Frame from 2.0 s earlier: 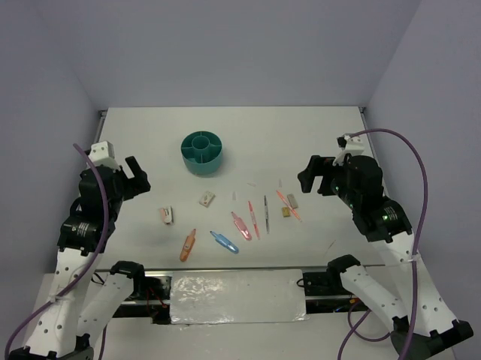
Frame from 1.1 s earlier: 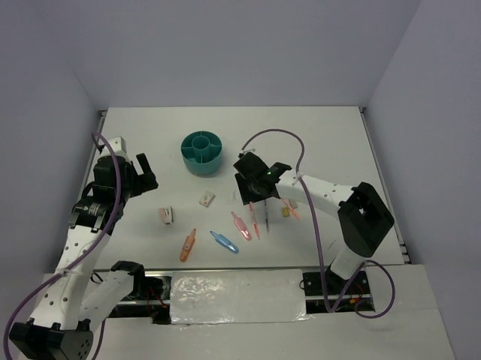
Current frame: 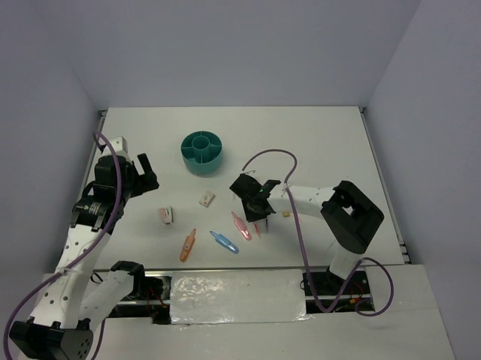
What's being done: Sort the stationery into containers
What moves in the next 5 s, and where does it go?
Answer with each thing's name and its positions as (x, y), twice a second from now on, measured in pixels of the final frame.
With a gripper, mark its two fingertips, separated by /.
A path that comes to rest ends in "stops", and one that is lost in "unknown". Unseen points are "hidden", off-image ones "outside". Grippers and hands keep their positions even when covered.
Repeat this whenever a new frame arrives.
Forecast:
red pen: (255, 220) (268, 208) (293, 194) (291, 200) (289, 205) (289, 206) (278, 207) (246, 221) (235, 222) (238, 218) (238, 218)
clear pen cap: (234, 196) (234, 196) (234, 196) (234, 196) (234, 196) (234, 196) (232, 199) (235, 180) stops
robot's left gripper: (127, 182)/(154, 175) (187, 171)/(214, 170) (225, 190)/(240, 191) (224, 190)/(238, 190) (227, 193)/(239, 193) (231, 194)/(236, 194) (231, 197)/(231, 197) (234, 177)/(234, 177) stops
robot's right gripper: (253, 219)/(255, 218) (266, 194)/(266, 194) (296, 198)/(296, 198) (293, 204)/(293, 204) (290, 205)/(290, 205) (289, 205)/(289, 205) (278, 206)/(278, 206) (246, 221)/(246, 221) (234, 223)/(234, 223) (237, 218)/(237, 218) (237, 218)/(237, 218)

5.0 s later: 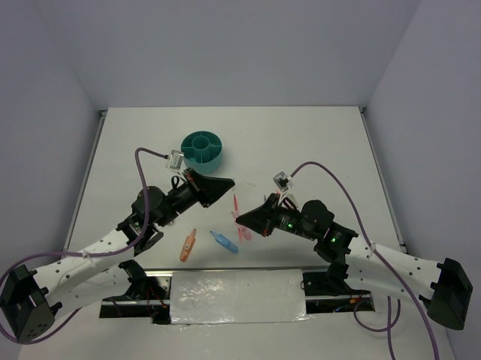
red pen: (238, 218) (238, 218) (236, 216) (233, 210) (228, 202) (228, 200) (227, 202) (226, 202) (226, 201) (224, 194) (225, 189)
clear pen cap: (234, 184) (234, 186) (232, 187) (230, 186) (226, 180) (222, 179) (222, 181) (221, 180) hidden hidden hidden
robot's left gripper: (233, 181)/(233, 181) (232, 185)/(232, 185) (231, 185)/(231, 185) (229, 185)/(229, 185) (226, 176)/(229, 177) (228, 182)/(230, 182) (228, 185)/(229, 186) (222, 174)/(231, 184) (226, 170)/(232, 175) (228, 171)/(229, 172) (224, 162)/(225, 163)
robot's right gripper: (237, 218)/(237, 218) (236, 218)/(236, 218) (235, 216)/(235, 216) (234, 209)/(234, 209) (227, 201)/(227, 201) (226, 198)/(226, 198) (217, 204)/(217, 204) (216, 206)/(217, 204) (217, 206)/(217, 205) (216, 199)/(217, 198) (215, 191)/(216, 190)

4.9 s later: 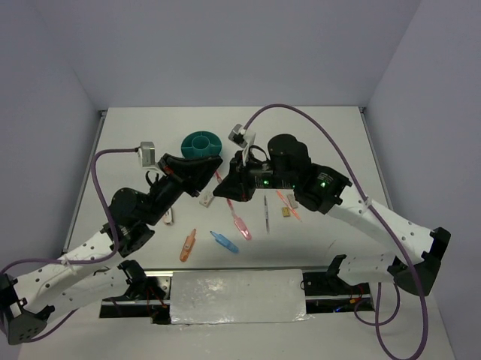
red pen: (224, 190) (228, 184) (219, 174) (190, 127) (191, 121) (193, 133) (195, 139) stops
dark grey pen: (266, 214) (266, 214) (266, 214) (266, 214) (266, 214) (266, 214) (266, 214) (266, 214) (273, 210) (288, 199) (289, 203)
robot's left gripper: (224, 161)/(225, 162) (230, 164)/(231, 165) (219, 154)/(221, 154) (185, 109)/(187, 108) (185, 101)/(187, 101) (182, 125)/(198, 121) (170, 122)/(196, 114) (156, 174)/(183, 169) (192, 177)/(217, 174) (230, 180)/(246, 170) (239, 183)/(250, 174)
robot's right gripper: (213, 189)/(214, 188) (220, 189)/(221, 187) (227, 180)/(241, 159) (258, 184)/(278, 172) (266, 192)/(285, 180) (263, 185)/(285, 175) (263, 197)/(277, 196) (265, 209)/(269, 209) (268, 205)/(268, 205) (290, 195)/(290, 195) (290, 198)/(290, 198)

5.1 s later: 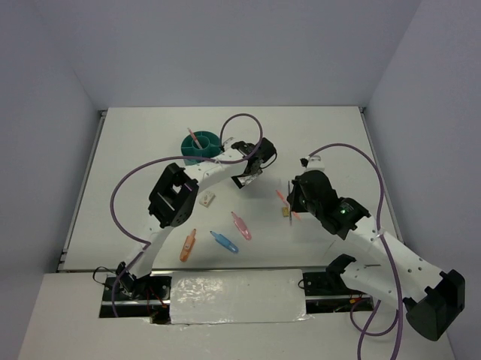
dark grey pen: (289, 203) (290, 205) (289, 204) (279, 209) (258, 215) (243, 213) (243, 208) stops
small transparent pen cap: (252, 184) (252, 184) (252, 185) (253, 183) (251, 178) (241, 175) stops
robot's left gripper: (239, 184)/(250, 176) (244, 184)/(250, 179) (247, 184)/(249, 183) (249, 192)/(251, 191) (246, 170)/(248, 170) (237, 173)/(238, 173) stops
robot's right gripper: (290, 198)/(290, 198) (290, 200)/(290, 200) (291, 199)/(291, 199) (277, 206)/(277, 206) (255, 213)/(255, 213) (241, 209)/(241, 209) (242, 203)/(242, 203) stops

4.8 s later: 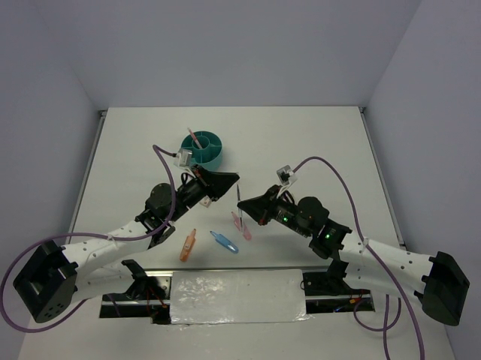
dark grey pen: (240, 208) (239, 207) (239, 207) (239, 208) (238, 209) (238, 208) (238, 202) (238, 191) (236, 185) stops
small transparent pen cap: (238, 176) (238, 176) (237, 176) (236, 176) (235, 175) (235, 175) (236, 175) (235, 169) (230, 163) (228, 164) (226, 163)
robot's left gripper: (236, 174)/(237, 175) (235, 174)/(236, 174) (235, 174)/(236, 175) (234, 174)/(235, 174) (232, 173)/(234, 174) (232, 173)/(234, 174) (232, 174)/(234, 174) (235, 166)/(237, 167) (237, 167)/(242, 169) (239, 172)/(240, 173) (230, 162)/(245, 174)
robot's right gripper: (239, 203)/(239, 203) (238, 203)/(238, 203) (239, 203)/(239, 203) (238, 203)/(238, 203) (237, 204)/(237, 204) (237, 202)/(237, 202) (238, 196)/(238, 196) (241, 183)/(241, 183) (235, 180)/(235, 180) (226, 192)/(232, 184) (226, 191)/(227, 189)

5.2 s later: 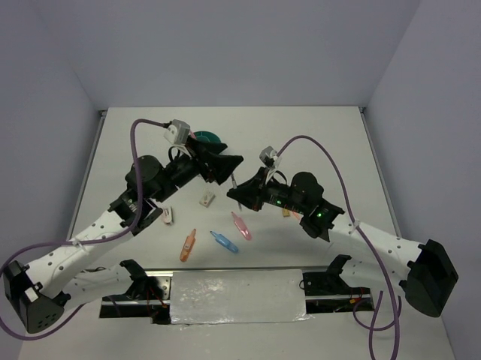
dark grey pen: (234, 182) (235, 181) (235, 179) (229, 175) (227, 175) (225, 174) (225, 173) (205, 150) (191, 135) (195, 136) (195, 139)
robot's left gripper: (226, 145)/(242, 156) (235, 153)/(240, 157) (236, 154)/(238, 155) (229, 151)/(230, 152) (226, 165)/(234, 168) (213, 162)/(229, 167) (221, 165)/(229, 168) (208, 146)/(208, 146) (188, 121)/(189, 121) (183, 124)/(195, 120) (178, 139)/(203, 133)
robot's right gripper: (228, 192)/(228, 191) (229, 190)/(230, 189) (229, 186)/(230, 185) (223, 184)/(224, 183) (221, 183)/(222, 182) (225, 186)/(225, 185) (225, 185)/(226, 184) (225, 185)/(241, 165) (245, 186)/(263, 171) (247, 184)/(267, 172) (273, 177)/(285, 176)

